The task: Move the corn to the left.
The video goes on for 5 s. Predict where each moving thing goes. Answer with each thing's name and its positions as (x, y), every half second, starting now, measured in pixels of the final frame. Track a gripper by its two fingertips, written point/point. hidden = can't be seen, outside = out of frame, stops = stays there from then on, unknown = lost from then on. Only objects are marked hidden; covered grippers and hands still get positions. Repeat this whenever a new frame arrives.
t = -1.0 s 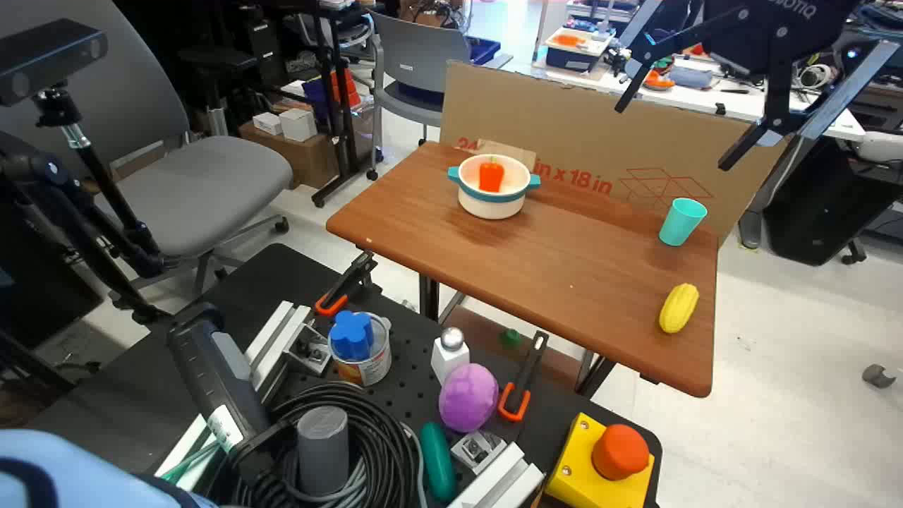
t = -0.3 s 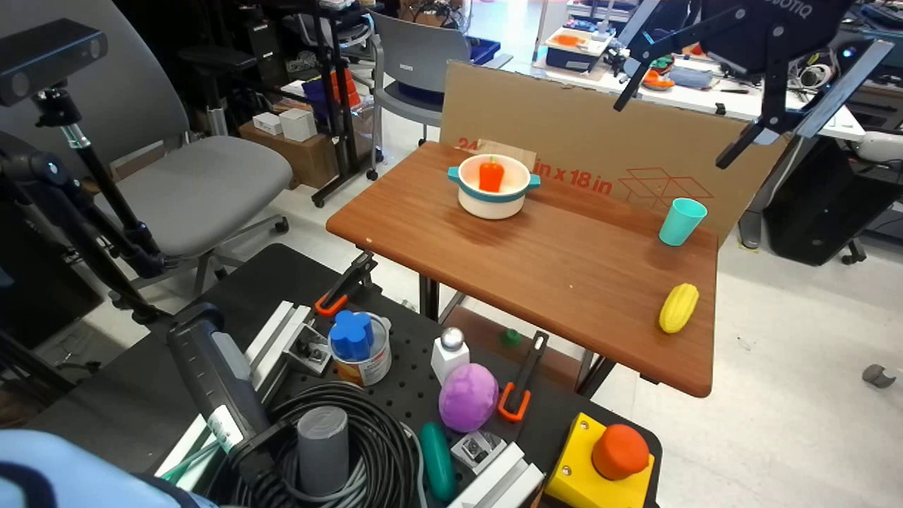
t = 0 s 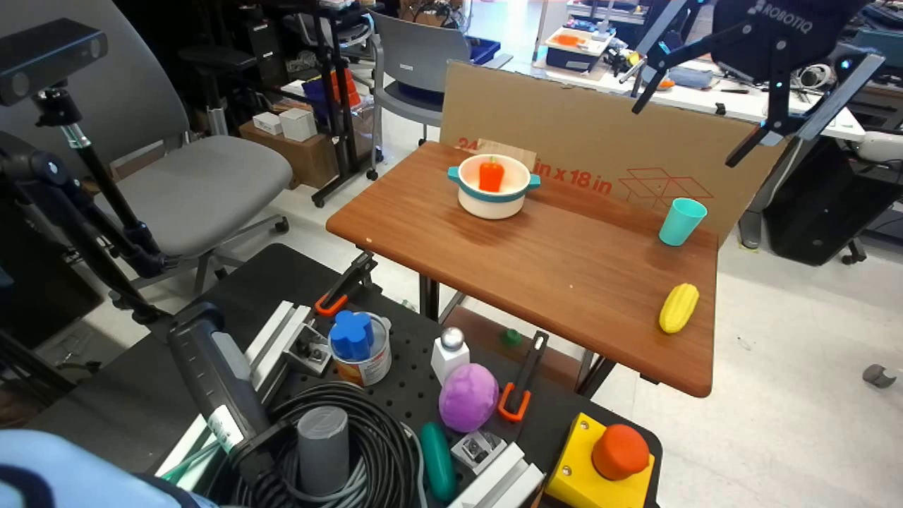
yellow toy corn: (679, 308) (679, 308) (678, 307) (675, 306) (673, 305) (649, 292) (611, 270) (580, 259) (557, 260) stops
gripper: (727, 164)/(641, 117) (709, 226)/(638, 190) (713, 273)/(646, 241) (709, 303)/(643, 273) (695, 315)/(646, 292) (683, 309)/(659, 298) (646, 277)/(623, 267) (568, 269)/(548, 261) (566, 269)/(542, 260) (594, 270)/(540, 255) (611, 256)/(544, 242)

